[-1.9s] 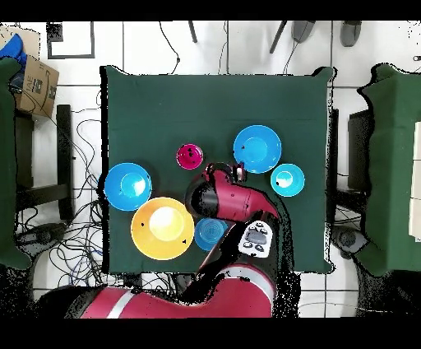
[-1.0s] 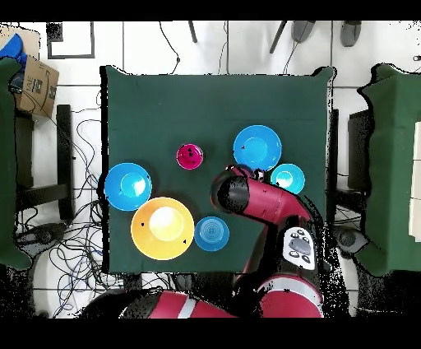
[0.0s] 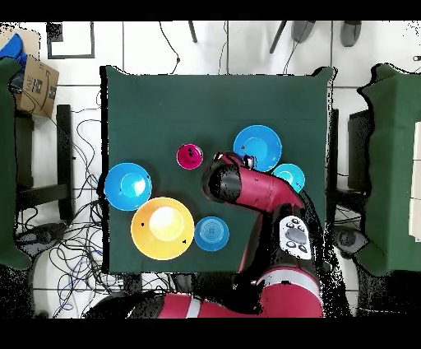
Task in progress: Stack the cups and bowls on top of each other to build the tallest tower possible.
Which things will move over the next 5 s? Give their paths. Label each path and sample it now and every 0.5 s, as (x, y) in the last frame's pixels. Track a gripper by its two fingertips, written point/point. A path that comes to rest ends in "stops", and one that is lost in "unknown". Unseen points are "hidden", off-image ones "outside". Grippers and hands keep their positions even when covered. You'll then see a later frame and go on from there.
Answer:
medium blue bowl: (257, 149) (257, 149) (257, 149) (256, 150) (253, 153) (251, 156) stops
gripper: (231, 152)/(243, 154) (224, 143)/(237, 145) (223, 133)/(236, 135) (222, 132)/(235, 133) (228, 128)/(240, 130) (237, 131)/(249, 132) (241, 133)/(253, 134) (239, 135)/(251, 137) (233, 139)/(245, 143) (232, 144)/(243, 149) (232, 148)/(242, 153)

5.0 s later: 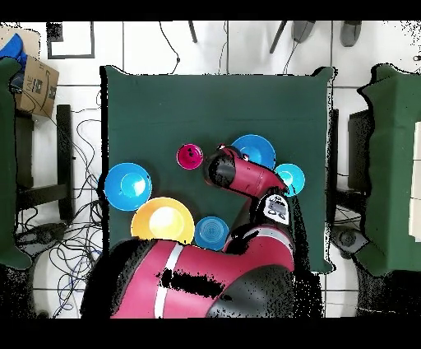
medium blue bowl: (252, 158) (254, 159) (255, 159) (257, 159) (262, 157) (262, 157) (262, 159) (261, 163) (261, 165) (262, 169) (266, 177)
gripper: (232, 148)/(242, 153) (234, 147)/(244, 152) (235, 147)/(246, 153) (237, 148)/(243, 151) (242, 147)/(244, 148) (243, 147)/(244, 147) (245, 146)/(245, 146) (244, 147)/(244, 147) (243, 149)/(243, 149) (244, 152)/(244, 152) (250, 161)/(250, 161)

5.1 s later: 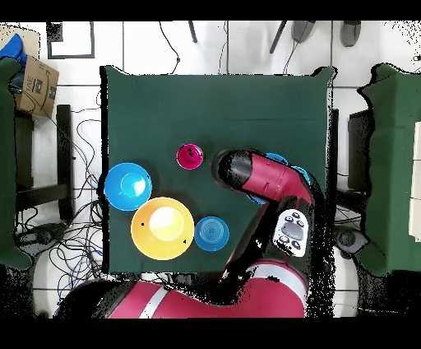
medium blue bowl: (267, 178) (273, 180) (285, 176) (295, 172) (297, 172) (295, 174) (297, 174) (299, 179) (305, 185) (311, 188) (307, 187)
gripper: (251, 162)/(251, 162) (255, 167)/(255, 167) (269, 160)/(269, 160) (279, 157)/(279, 157) (279, 159)/(279, 159) (278, 161)/(278, 161) (277, 161)/(277, 161) (278, 168)/(278, 168) (284, 175)/(284, 175) (289, 179)/(289, 179) (284, 175)/(296, 178)

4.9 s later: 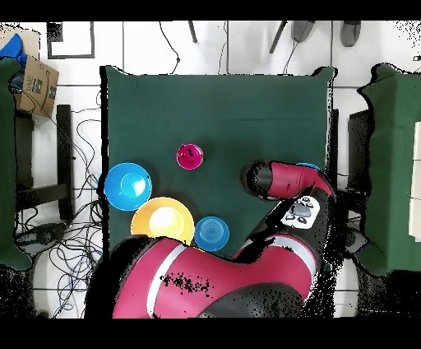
gripper: (284, 176)/(296, 179) (284, 174)/(296, 177) (284, 174)/(296, 177) (284, 174)/(296, 177) (286, 171)/(298, 174) (290, 166)/(303, 170) (287, 170)/(301, 174) (276, 175)/(289, 179) (269, 181)/(281, 185) (267, 184)/(279, 189) (265, 189)/(278, 193)

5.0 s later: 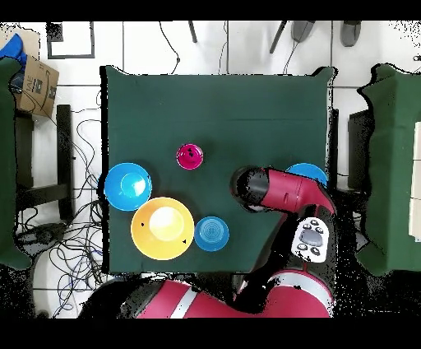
gripper: (265, 189)/(278, 193) (261, 193)/(273, 197) (254, 193)/(266, 198) (249, 191)/(261, 196) (243, 189)/(255, 195) (235, 186)/(247, 192) (218, 184)/(230, 190) (204, 178)/(215, 186) (198, 173)/(209, 180) (188, 165)/(199, 173) (188, 159)/(199, 166)

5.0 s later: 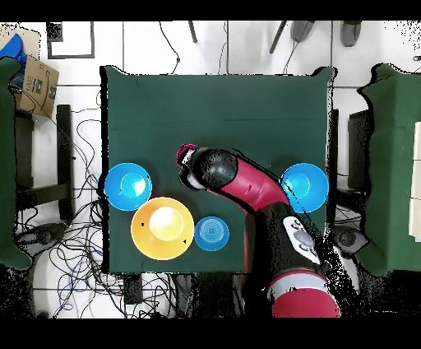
pink and green cup: (189, 157) (187, 161) (186, 168) (186, 164) (190, 157) (197, 148) (199, 146) (203, 142) (209, 140) (226, 140) (235, 143)
gripper: (188, 159)/(199, 166) (186, 167)/(197, 174) (186, 177)/(197, 183) (184, 172)/(195, 178) (197, 159)/(207, 165) (205, 144)/(216, 150) (207, 145)/(217, 152) (209, 145)/(212, 147) (218, 144)/(219, 145) (235, 145)/(236, 146) (244, 147)/(245, 148)

